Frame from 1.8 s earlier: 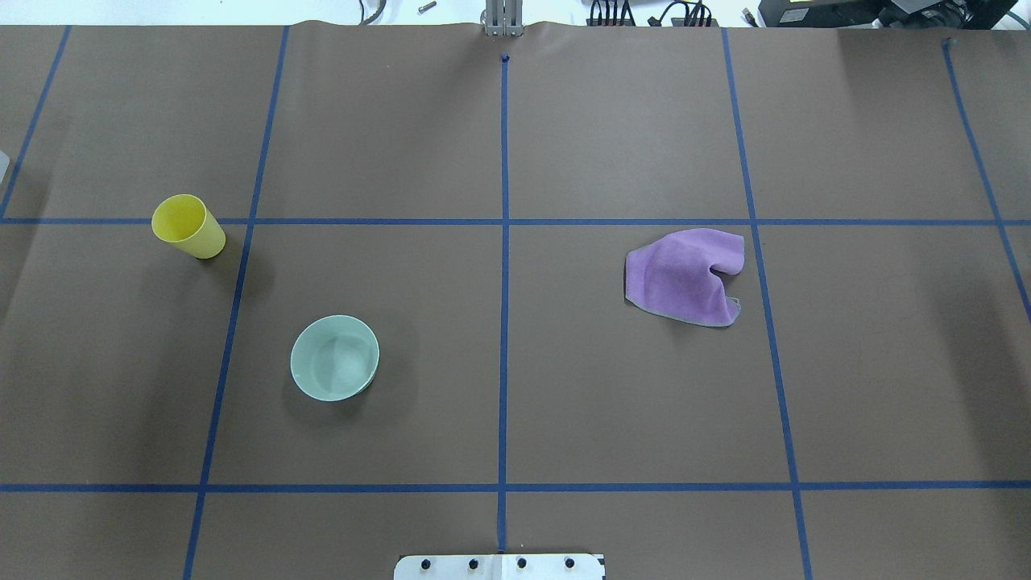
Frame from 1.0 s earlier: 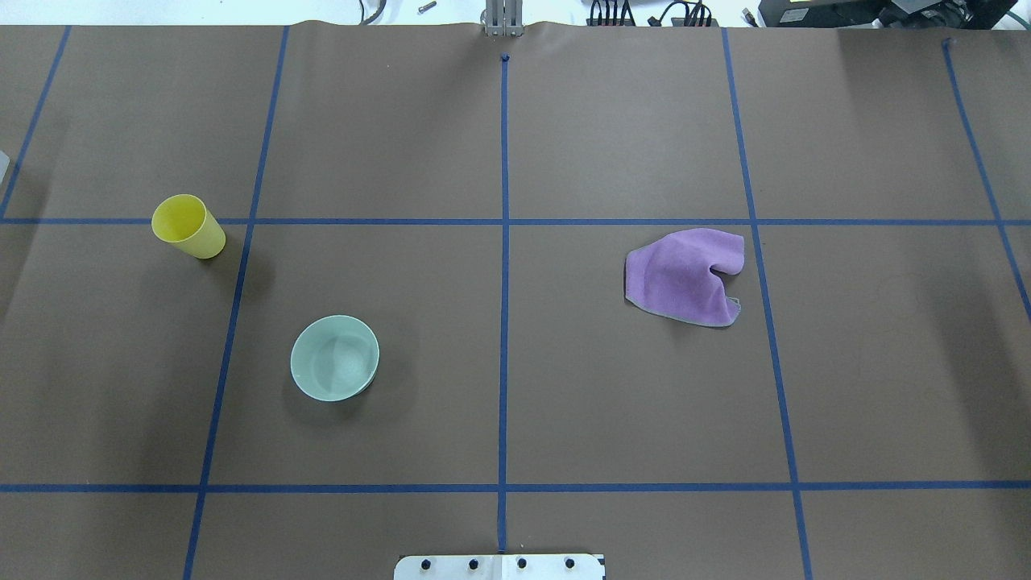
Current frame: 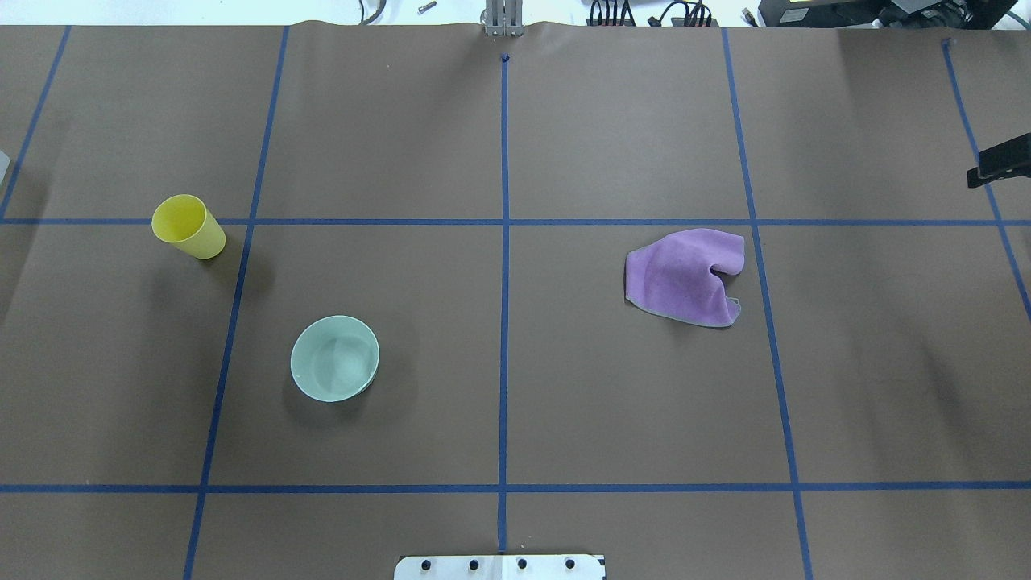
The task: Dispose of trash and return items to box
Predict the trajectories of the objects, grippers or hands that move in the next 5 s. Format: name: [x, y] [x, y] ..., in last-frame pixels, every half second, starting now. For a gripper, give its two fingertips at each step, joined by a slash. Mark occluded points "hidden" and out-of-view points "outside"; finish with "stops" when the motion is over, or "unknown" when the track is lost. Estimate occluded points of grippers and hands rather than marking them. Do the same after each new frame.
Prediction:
yellow cup: [188, 226] [188, 226] [188, 226] [190, 224] [194, 220] [197, 217] [135, 184] [40, 137] hidden hidden hidden
robot's left gripper: outside [82, 131]/[136, 148] [143, 150]/[192, 161] [149, 164]/[192, 174] [139, 164]/[177, 175] [153, 166]/[170, 171] [147, 147]/[149, 147] [13, 67]/[15, 67] outside outside outside
robot's right gripper: [972, 180]/outside [936, 190]/[1006, 192] [935, 190]/[1005, 192] [934, 189]/[1004, 192] [932, 189]/[1002, 191] [929, 189]/[999, 191] [928, 189]/[999, 191] [928, 190]/[998, 191] [924, 193]/[994, 194] [920, 194]/[990, 195] [915, 195]/[985, 194]

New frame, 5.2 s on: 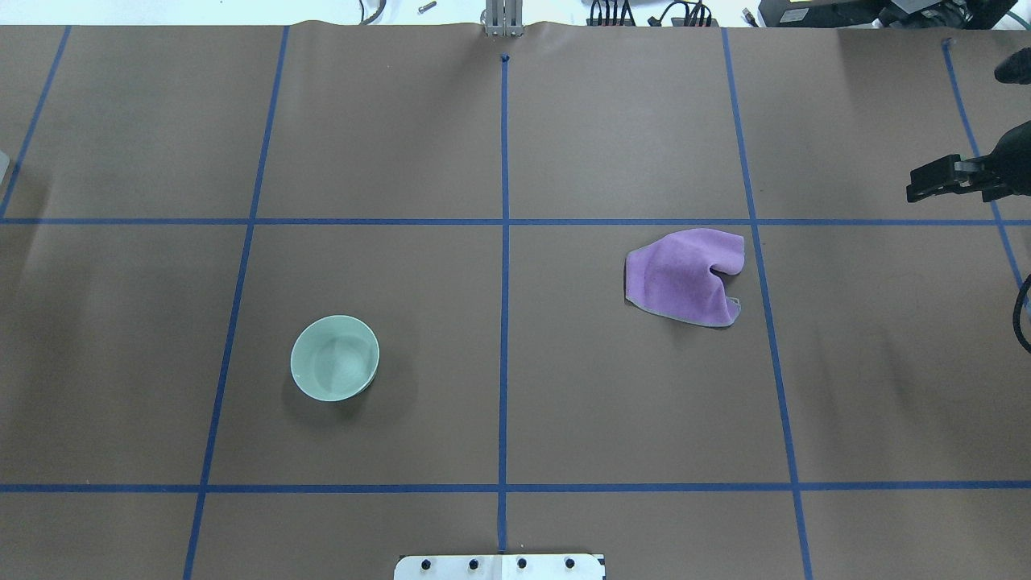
pale green bowl: [335, 358] [335, 358] [335, 358] [335, 358] [335, 358] [335, 358] [335, 358] [335, 358] [350, 352] [344, 346] [235, 267]
robot's left gripper: outside outside outside outside outside [24, 95]/[82, 98] [209, 220]/[267, 225] [262, 287]/[315, 295] [292, 311]/[312, 314] [298, 305]/[299, 305] [198, 219]/[199, 219]

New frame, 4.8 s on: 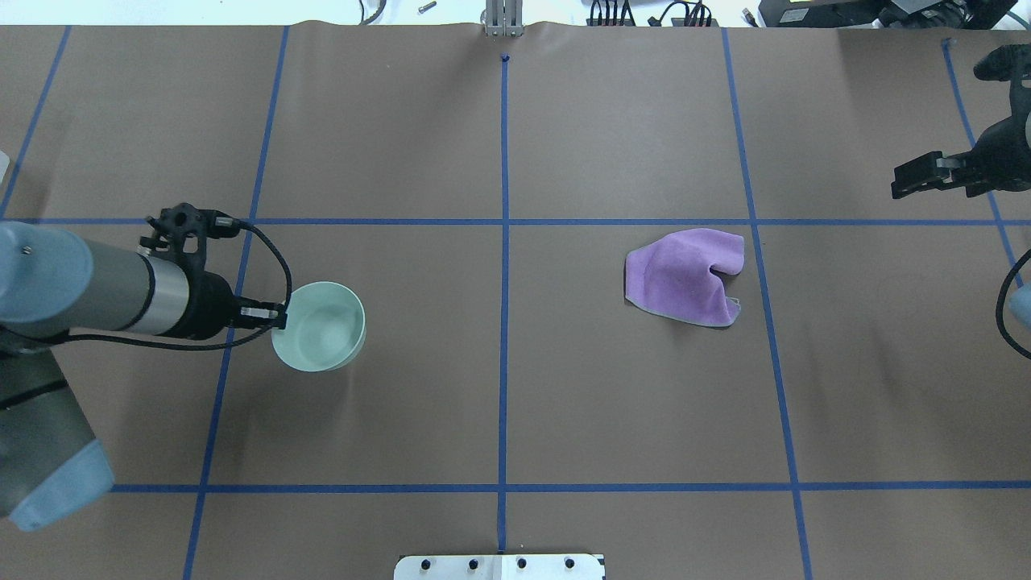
pale green bowl: [319, 327] [161, 214] hidden hidden hidden hidden hidden hidden hidden hidden hidden
robot's left gripper: [266, 283]/[267, 283] [64, 133]/[65, 134] outside outside outside outside outside outside outside outside outside
robot's right gripper: [897, 191]/[967, 188] [897, 191]/[966, 189] [893, 190]/[962, 188] [891, 188]/[960, 185] [884, 185]/[953, 182] [883, 184]/[952, 180] [882, 183]/[951, 179] [824, 175]/[891, 181] [718, 192]/[783, 206] [695, 205]/[761, 218] [701, 223]/[765, 235]

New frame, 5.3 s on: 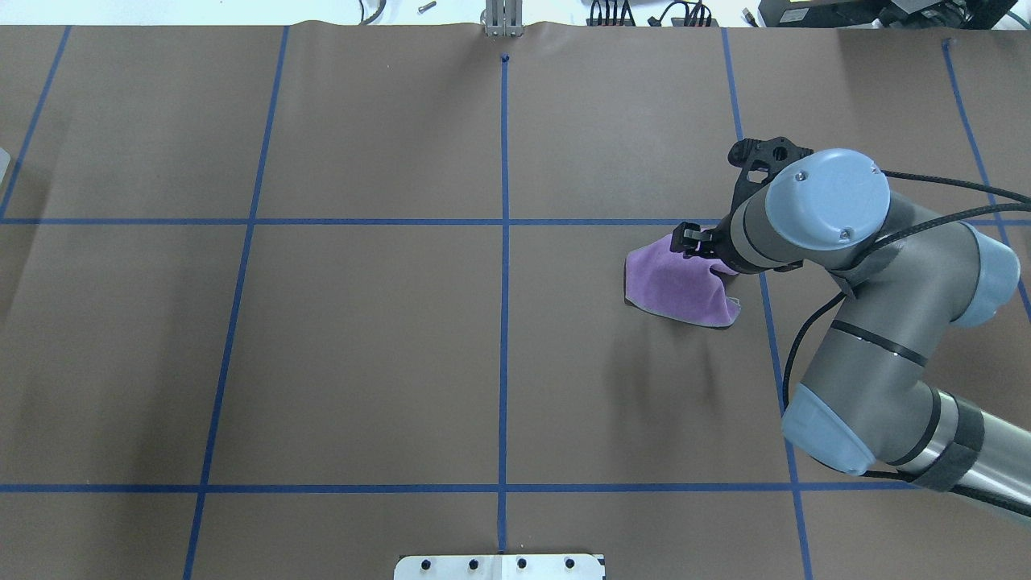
purple cloth: [685, 277] [685, 277] [685, 275] [699, 254] [775, 229] [937, 221] hidden hidden hidden hidden hidden
robot's right gripper: [691, 249]/[748, 259] [682, 272]/[728, 281] [707, 269]/[708, 269] [717, 238]/[718, 238] [791, 203]/[792, 203] [985, 196]/[987, 196] outside outside outside outside outside

